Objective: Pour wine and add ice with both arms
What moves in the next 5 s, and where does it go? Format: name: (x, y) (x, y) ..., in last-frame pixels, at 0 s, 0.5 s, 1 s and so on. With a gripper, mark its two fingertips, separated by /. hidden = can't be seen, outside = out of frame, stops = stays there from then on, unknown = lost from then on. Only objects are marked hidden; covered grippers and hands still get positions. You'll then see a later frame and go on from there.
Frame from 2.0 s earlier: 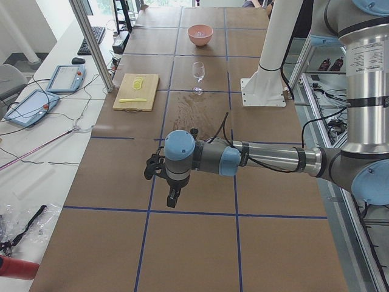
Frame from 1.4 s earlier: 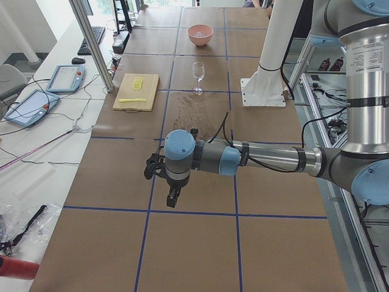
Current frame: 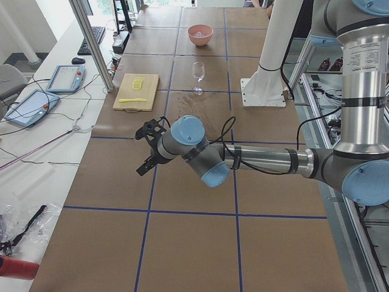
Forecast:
robot's left gripper: (142, 171)/(158, 156) (142, 152)/(156, 138) (154, 132)/(163, 118) (167, 127)/(174, 113) (180, 131)/(185, 117) (189, 135)/(193, 122) (191, 140)/(195, 127) (191, 142)/(195, 129) (191, 143)/(194, 132) stops

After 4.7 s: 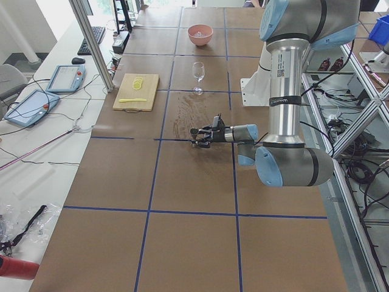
steel jigger measuring cup: (194, 137) (194, 137) (194, 137) (194, 136) (193, 134) (192, 124) (191, 109) (190, 97) (189, 88) (190, 80) (191, 76)
robot's left gripper: (192, 142)/(194, 133) (192, 142)/(194, 134) (192, 142)/(194, 135) (192, 139)/(193, 136) (192, 138)/(192, 135) (191, 127)/(192, 124) (189, 109)/(191, 106) (187, 100)/(188, 97) (186, 91)/(188, 89) (187, 83)/(189, 81) (187, 77)/(189, 76)

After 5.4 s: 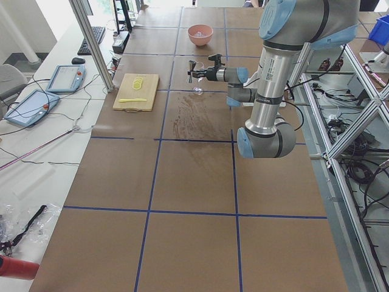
steel jigger measuring cup: (191, 72) (192, 71) (193, 69) (193, 68) (194, 67) (194, 66) (195, 65) (195, 64) (193, 62) (192, 62) (194, 74)
robot's left gripper: (188, 74)/(190, 73) (189, 72)/(191, 72) (191, 69)/(193, 70) (192, 69)/(194, 70) (191, 68)/(193, 70) (192, 66)/(193, 69) (192, 65)/(192, 68) (192, 64)/(192, 67) (191, 60)/(192, 63) (190, 61)/(191, 63) (192, 74)/(193, 76)

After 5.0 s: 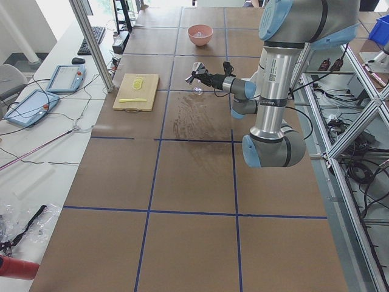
steel jigger measuring cup: (194, 74) (196, 87) (197, 99) (198, 111) (193, 118) (189, 125) (187, 130) (188, 132) (190, 134) (191, 135) (193, 136)
robot's left gripper: (192, 74)/(193, 76) (195, 94)/(196, 95) (197, 104)/(199, 104) (195, 111)/(197, 110) (190, 118)/(193, 116) (187, 128)/(189, 125) (183, 134)/(185, 131) (183, 136)/(185, 133) (188, 137)/(189, 134) (190, 137)/(192, 135) (191, 138)/(193, 136)

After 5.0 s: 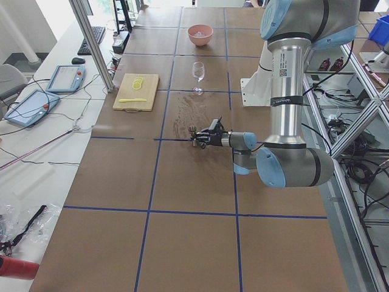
robot's left gripper: (191, 138)/(193, 136) (192, 139)/(193, 136) (192, 139)/(193, 136) (191, 141)/(195, 136) (191, 143)/(198, 132) (190, 138)/(197, 126) (186, 128)/(193, 117) (168, 126)/(178, 116) (145, 138)/(157, 128) (130, 164)/(144, 151) (146, 201)/(155, 183)

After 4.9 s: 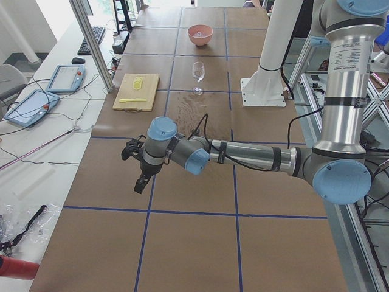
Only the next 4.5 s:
robot's left gripper: (140, 193)/(151, 176) (167, 210)/(171, 189) (179, 207)/(181, 185) (175, 202)/(178, 181) (173, 200)/(176, 179) (170, 198)/(174, 177) stops
robot's right gripper: (193, 6)/(190, 1) (193, 6)/(190, 1) (191, 8)/(189, 4) (191, 22)/(190, 17) (196, 30)/(196, 25) (197, 35)/(198, 31) (198, 36)/(199, 33) (199, 36)/(199, 34) (198, 36)/(198, 34) (192, 35)/(192, 34)

